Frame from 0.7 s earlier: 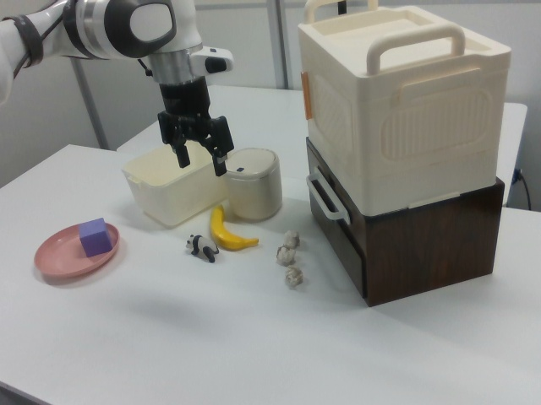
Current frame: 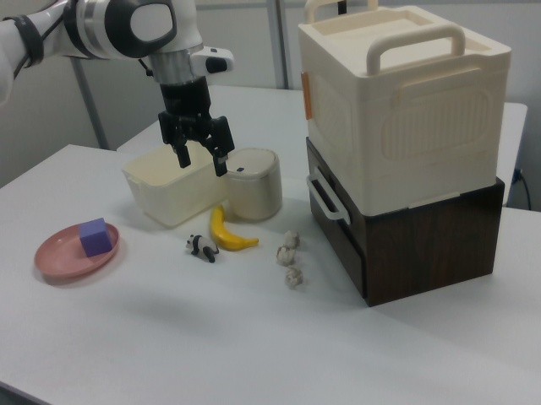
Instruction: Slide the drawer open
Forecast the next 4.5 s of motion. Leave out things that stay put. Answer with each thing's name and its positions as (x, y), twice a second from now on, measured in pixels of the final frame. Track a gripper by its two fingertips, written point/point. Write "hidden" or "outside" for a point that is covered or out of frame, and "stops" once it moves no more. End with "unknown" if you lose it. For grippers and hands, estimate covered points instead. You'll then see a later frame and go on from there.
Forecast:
dark wooden drawer with white handle: (335, 201) (335, 201) (335, 201) (335, 201) (335, 201) (335, 201) (335, 201) (333, 203) (326, 206) (320, 208)
gripper: (223, 175)/(190, 168) (223, 175)/(190, 168) (225, 175)/(187, 171) (249, 180)/(205, 184) (301, 189)/(260, 198) (318, 192)/(283, 201) (328, 202)/(306, 210) (327, 204)/(313, 209) (292, 197)/(278, 202) (233, 197)/(217, 201)

